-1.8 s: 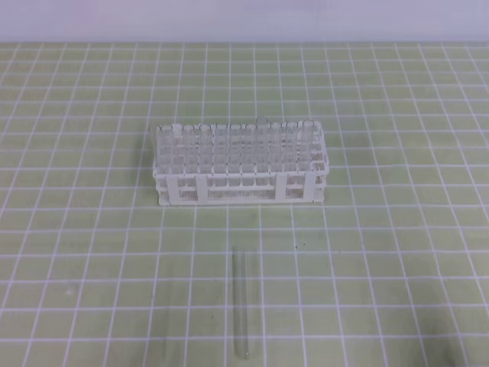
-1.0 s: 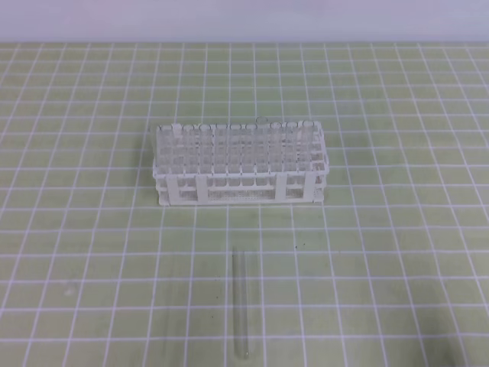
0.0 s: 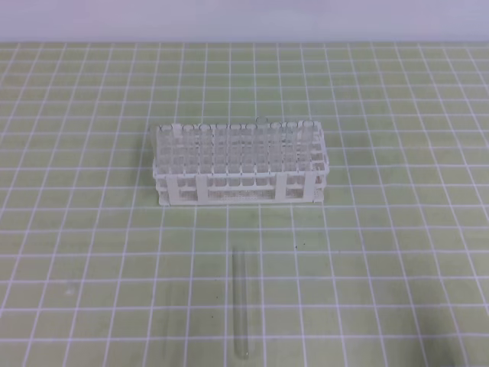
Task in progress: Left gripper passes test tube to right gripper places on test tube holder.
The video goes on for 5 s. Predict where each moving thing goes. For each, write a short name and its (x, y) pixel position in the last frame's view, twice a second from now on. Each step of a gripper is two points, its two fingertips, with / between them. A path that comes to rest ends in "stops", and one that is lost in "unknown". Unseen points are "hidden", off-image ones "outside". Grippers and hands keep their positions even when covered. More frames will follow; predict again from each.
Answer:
left gripper: outside outside outside outside outside outside outside (249, 275)/(264, 281) (241, 278)/(268, 287) (232, 289)/(273, 298) (225, 302)/(274, 311)
right gripper: outside outside outside outside outside outside outside (465, 240)/(465, 226) (464, 246)/(463, 232) (463, 250)/(462, 237) (462, 255)/(461, 241)

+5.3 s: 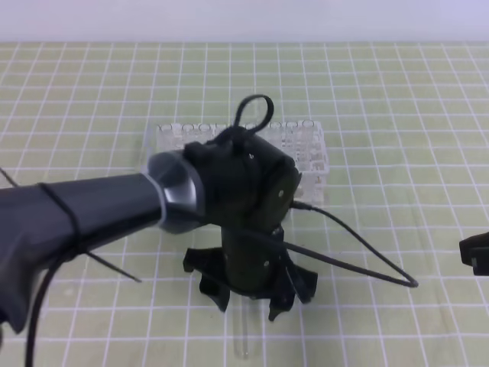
clear glass test tube: (240, 303) (240, 303) (240, 303) (240, 303) (240, 303) (240, 303) (243, 303) (264, 259) (246, 175) (166, 182) (173, 178)
left gripper: (223, 311)/(271, 320) (228, 317)/(275, 326) (231, 314)/(275, 323) (231, 312)/(273, 322) (224, 314)/(265, 325) (227, 317)/(261, 326) (228, 320)/(244, 328) (244, 278)/(260, 285) (240, 173)/(256, 180) (162, 193)/(181, 200) (174, 187)/(193, 195)
right gripper: (462, 257)/(461, 242) (461, 258)/(461, 244) (459, 258)/(458, 243) (457, 258)/(456, 243) (456, 259)/(455, 245) (453, 260)/(452, 245) (453, 260)/(452, 245) (456, 256)/(455, 241) (445, 231)/(445, 215) (380, 155)/(382, 140) (289, 79)/(298, 68)

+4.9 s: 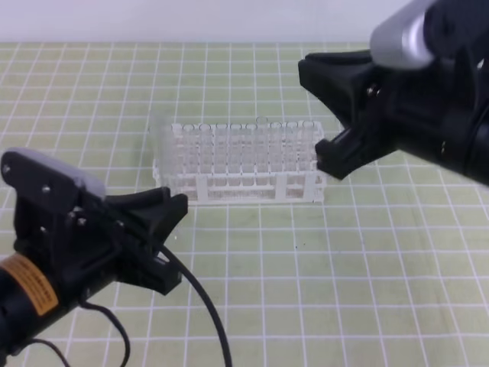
clear glass test tube: (166, 180) (191, 172) (199, 168) (198, 164) (196, 160) (197, 159) (197, 158) (231, 138) (268, 135) (276, 131) (306, 124)
left gripper: (167, 190)/(186, 198) (194, 178)/(212, 186) (201, 171)/(219, 180) (199, 169)/(217, 179) (196, 166)/(214, 176) (196, 164)/(214, 175) (197, 162)/(215, 173) (170, 160)/(212, 184) (96, 193)/(112, 208) (46, 273)/(65, 290) (60, 295)/(75, 311)
right gripper: (300, 67)/(308, 55) (250, 101)/(276, 83) (204, 107)/(255, 76) (167, 118)/(219, 85) (148, 115)/(196, 84) (156, 108)/(192, 87) (164, 101)/(188, 90) (197, 80)/(217, 70) (236, 80)/(256, 71) (245, 77)/(265, 70) (280, 73)/(300, 67)

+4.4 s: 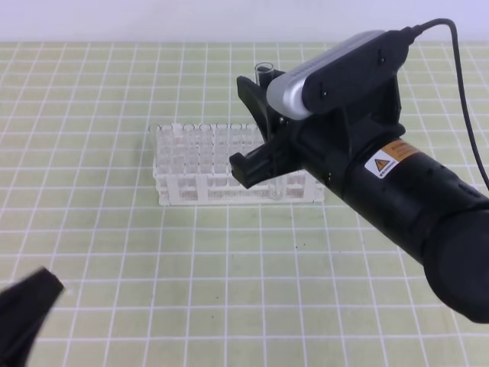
clear glass test tube: (270, 132) (300, 125) (330, 118) (343, 114) (351, 100) (348, 102) (346, 113) (337, 120) (333, 122) (329, 124) (328, 128)
left gripper: (44, 268)/(63, 286) (57, 290)/(73, 307) (70, 312)/(83, 327) (76, 321)/(87, 336) stops
right gripper: (238, 78)/(258, 70) (273, 74)/(293, 67) (308, 70)/(328, 65) (324, 68)/(344, 63) (335, 52)/(355, 47) (335, 53)/(354, 48) (335, 65)/(353, 61) (326, 72)/(344, 68) (323, 74)/(340, 70) (319, 77)/(337, 73) (319, 83)/(336, 79)

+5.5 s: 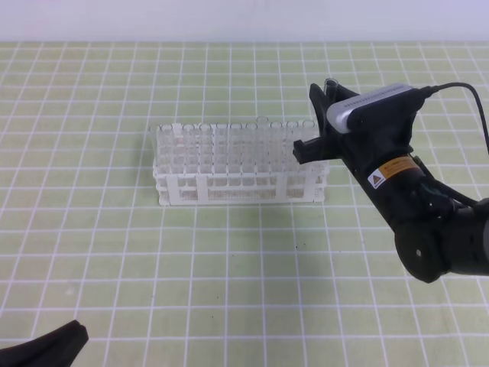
clear glass test tube: (324, 131) (325, 128) (324, 131) (322, 135) (320, 138) (321, 138) (322, 155) (322, 159) stops
right gripper: (312, 85)/(329, 81) (316, 81)/(333, 77) (314, 85)/(331, 81) (311, 89)/(329, 85) (309, 93)/(326, 89) (311, 92)/(327, 88) (303, 84)/(342, 72) (342, 67)/(385, 54) (430, 81)/(443, 73) (444, 80)/(457, 73) outside

